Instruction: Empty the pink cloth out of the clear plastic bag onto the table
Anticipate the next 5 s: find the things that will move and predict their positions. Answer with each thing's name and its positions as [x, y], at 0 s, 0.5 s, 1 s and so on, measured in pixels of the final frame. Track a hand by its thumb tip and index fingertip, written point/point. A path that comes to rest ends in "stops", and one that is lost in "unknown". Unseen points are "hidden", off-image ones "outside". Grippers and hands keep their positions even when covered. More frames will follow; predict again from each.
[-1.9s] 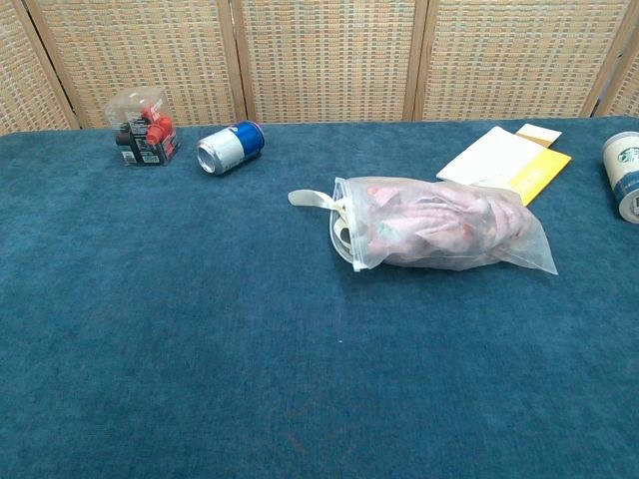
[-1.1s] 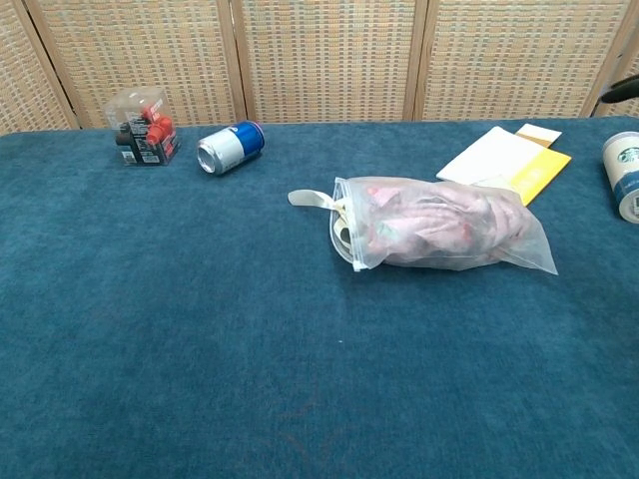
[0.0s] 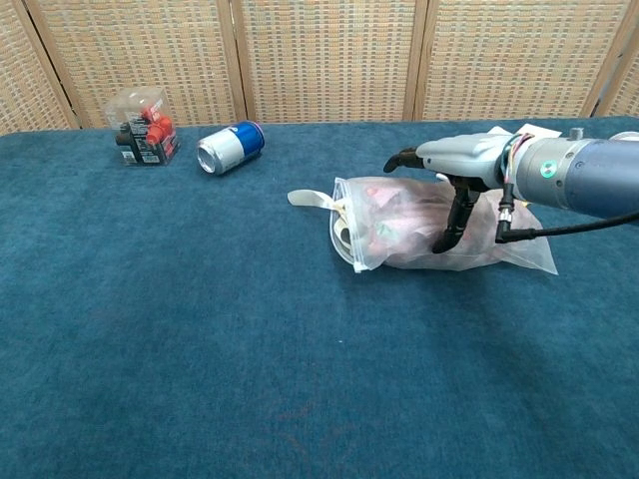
clear plastic zip bag: [437, 224] [437, 224] [418, 210] [347, 191] [293, 184] [289, 187] [283, 185] [276, 179] [283, 179] [310, 188] [340, 204]
pink floral cloth: [432, 222] [432, 222] [415, 206] [344, 186] [290, 178] [286, 181] [281, 179] [274, 174] [282, 174] [307, 183] [337, 199]
left robot hand: outside outside outside [56, 171]/[104, 80] [95, 164]/[137, 86] [139, 173]/[174, 107] [166, 192]/[204, 114] [179, 195]/[229, 114] [201, 191]/[250, 127] [233, 201]/[274, 150] [286, 207]/[314, 160]
right robot hand: [434, 250]/[385, 170] [451, 255]/[398, 183] [424, 229]/[390, 170] [351, 205]/[325, 152] [295, 198]/[270, 146] [289, 200]/[266, 149] [284, 199]/[263, 148] [277, 196]/[257, 143] [284, 195]/[267, 143] [313, 200]/[293, 148] [428, 194]/[374, 101]

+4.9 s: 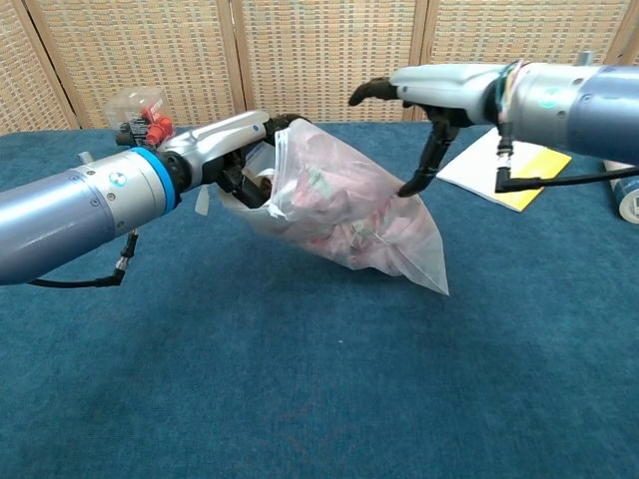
clear plastic zip bag: [338, 206] [347, 197] [348, 191] [353, 192] [347, 192] [347, 196] [344, 196] [341, 197] [339, 198] [355, 194] [414, 186]
pink floral cloth: [335, 202] [344, 191] [346, 185] [350, 186] [345, 186] [344, 190] [342, 190] [339, 191] [334, 190] [323, 171] [245, 132]
left robot hand: [284, 214]/[312, 167] [296, 180]/[321, 135] [306, 160]/[334, 118] [315, 160]/[343, 118] [309, 159]/[336, 119] [309, 168]/[336, 125] [305, 168]/[332, 126] [301, 169]/[329, 127] [296, 163]/[321, 123] [275, 138]/[291, 95] [176, 82]/[188, 39]
right robot hand: [400, 195]/[350, 103] [538, 191]/[467, 92] [597, 204]/[524, 150] [415, 288]/[455, 265] [360, 318]/[394, 294] [367, 301]/[398, 284] [370, 301]/[393, 285] [370, 303]/[387, 289] [373, 308]/[389, 293] [411, 285]/[427, 272] [486, 251]/[503, 238]

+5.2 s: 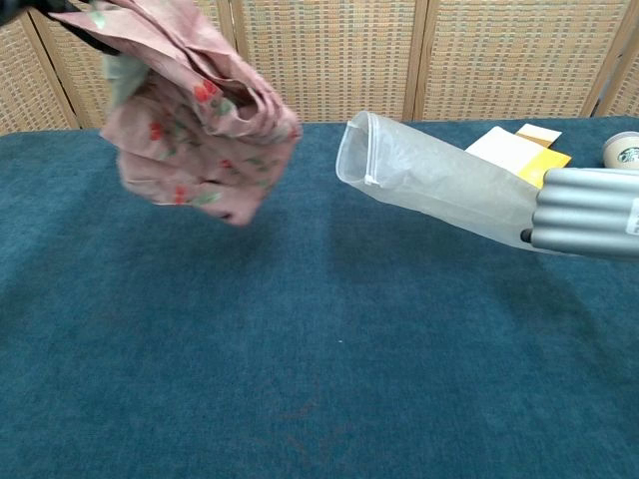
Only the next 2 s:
clear plastic zip bag: [448, 182] [485, 204] [494, 205] stops
pink floral cloth: [196, 112] [35, 118] [75, 182] [82, 214] [82, 214]
right robot hand: [523, 236]/[541, 224] [542, 232]/[561, 220] [559, 169]/[564, 145] [569, 107]/[576, 77] outside

